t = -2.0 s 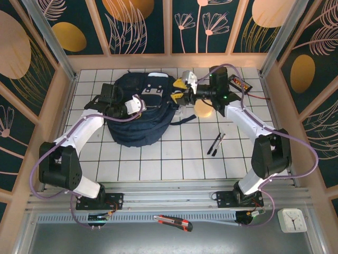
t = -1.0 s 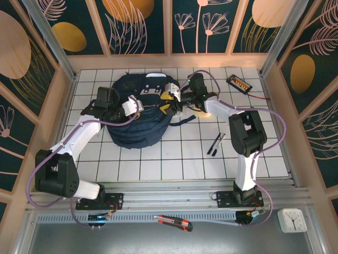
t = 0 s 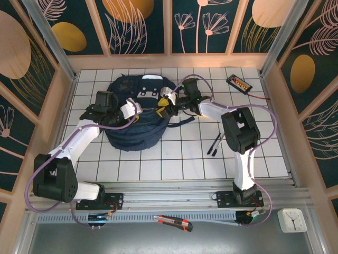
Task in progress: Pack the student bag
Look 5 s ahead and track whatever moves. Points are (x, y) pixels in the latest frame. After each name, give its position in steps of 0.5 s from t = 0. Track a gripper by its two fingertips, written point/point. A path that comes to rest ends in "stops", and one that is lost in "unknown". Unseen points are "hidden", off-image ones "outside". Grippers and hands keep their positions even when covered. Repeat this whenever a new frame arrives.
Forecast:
robot's left gripper: (137, 115)/(137, 116) (137, 115)/(137, 116) (137, 116)/(137, 116) (136, 116)/(136, 116) (138, 114)/(138, 115) (139, 116)/(140, 116) (144, 116)/(144, 116) (143, 104)/(153, 114) (140, 113)/(146, 123) (142, 119)/(144, 123) (145, 116)/(145, 117)
robot's right gripper: (157, 113)/(158, 105) (157, 114)/(158, 112) (159, 112)/(159, 112) (156, 116)/(156, 115) (154, 110)/(155, 110) (154, 114)/(154, 114) (158, 112)/(158, 112) (167, 115)/(167, 115) stops

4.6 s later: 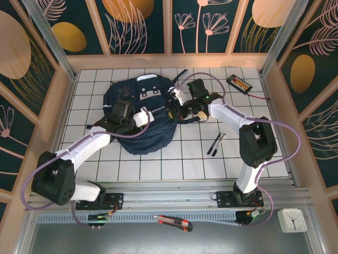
navy blue backpack: (141, 113) (144, 112) (146, 112) (149, 111) (151, 110) (151, 110) (152, 110) (153, 110) (158, 112) stops
robot's left gripper: (144, 122)/(144, 123) (145, 116)/(146, 116) (151, 116)/(152, 117) (140, 116)/(149, 126) (140, 120)/(147, 129) (147, 125)/(147, 125) (150, 123)/(150, 123) (143, 112)/(151, 122) (139, 103)/(149, 109) (137, 119)/(143, 131) (142, 123)/(142, 124)
robot's right gripper: (170, 115)/(170, 115) (165, 117)/(166, 117) (160, 118)/(161, 118) (175, 111)/(175, 111) (176, 110)/(176, 110) (175, 111)/(176, 111) (159, 123)/(159, 123) (161, 125)/(161, 125) (169, 124)/(169, 124) (173, 121)/(173, 121) (174, 122)/(174, 122)

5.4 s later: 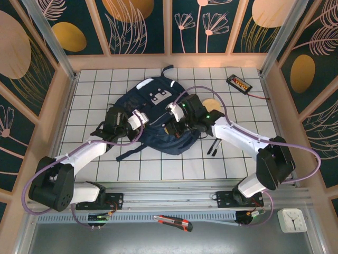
robot's left gripper: (143, 123)/(143, 124) (137, 122)/(144, 136) (137, 121)/(143, 132) (142, 125)/(142, 126) (143, 126)/(143, 126) (141, 126)/(142, 126) (133, 118)/(144, 132) (129, 95)/(147, 101) (136, 98)/(153, 103) (143, 99)/(160, 107) (163, 100)/(178, 111)
robot's right gripper: (166, 130)/(166, 130) (169, 126)/(169, 126) (171, 125)/(171, 125) (170, 126)/(170, 126) (161, 131)/(161, 131) (148, 137)/(151, 135) (166, 111)/(173, 111) (188, 106)/(195, 111) (185, 106)/(193, 111) (183, 101)/(186, 104) (177, 94)/(177, 94)

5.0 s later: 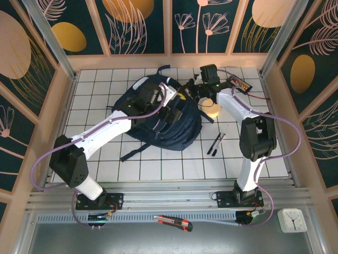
silver marker with black cap: (218, 145) (218, 145) (218, 145) (218, 145) (218, 145) (219, 146) (220, 146) (218, 144) (201, 125) (183, 106) (172, 101)
robot's left gripper: (163, 100)/(178, 111) (167, 107)/(168, 107) (164, 105)/(164, 106) (162, 107)/(162, 107) (162, 107)/(162, 107) (160, 108)/(161, 108) (160, 108)/(160, 108) (160, 108)/(160, 108) (160, 105)/(161, 106) (160, 102)/(160, 103) (160, 100)/(161, 100)
robot's right gripper: (177, 94)/(177, 94) (175, 92)/(176, 93) (187, 83)/(200, 94) (222, 137)/(232, 144) (218, 143)/(225, 148) (216, 142)/(221, 145) (217, 145)/(222, 148) (219, 147)/(221, 148) (222, 131)/(223, 131) (182, 102)/(182, 102) (170, 105)/(170, 105)

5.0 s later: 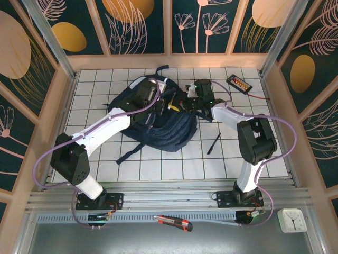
robot's right gripper: (170, 105)/(170, 105) (158, 104)/(163, 110) (159, 105)/(164, 111) (168, 96)/(173, 102) (188, 91)/(194, 98) (210, 111)/(219, 117) (209, 138)/(219, 142) (209, 141)/(217, 144) (213, 142)/(216, 144) stops

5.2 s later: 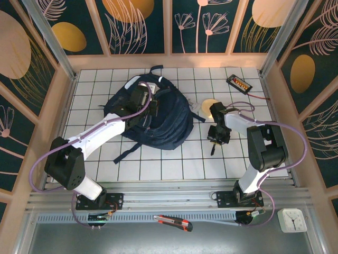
black pen: (215, 143) (209, 117) (193, 93) (174, 94) (165, 98) (161, 99) hidden hidden hidden hidden hidden
robot's left gripper: (154, 101)/(154, 101) (154, 102)/(155, 102) (155, 102)/(156, 102) (155, 100)/(156, 100) (156, 99)/(156, 99) (155, 99)/(156, 99) (155, 99)/(156, 99) (156, 98)/(159, 99) (138, 98)/(152, 96) (129, 123)/(134, 114) (131, 124)/(136, 115)
robot's right gripper: (214, 143)/(215, 143) (210, 114)/(211, 114) (194, 89)/(195, 90) (170, 99)/(171, 99) (162, 107)/(163, 108) (158, 100)/(162, 106) (158, 101)/(163, 107) (179, 95)/(186, 102) (180, 106)/(188, 113) (175, 106)/(184, 112) (175, 107)/(185, 112)

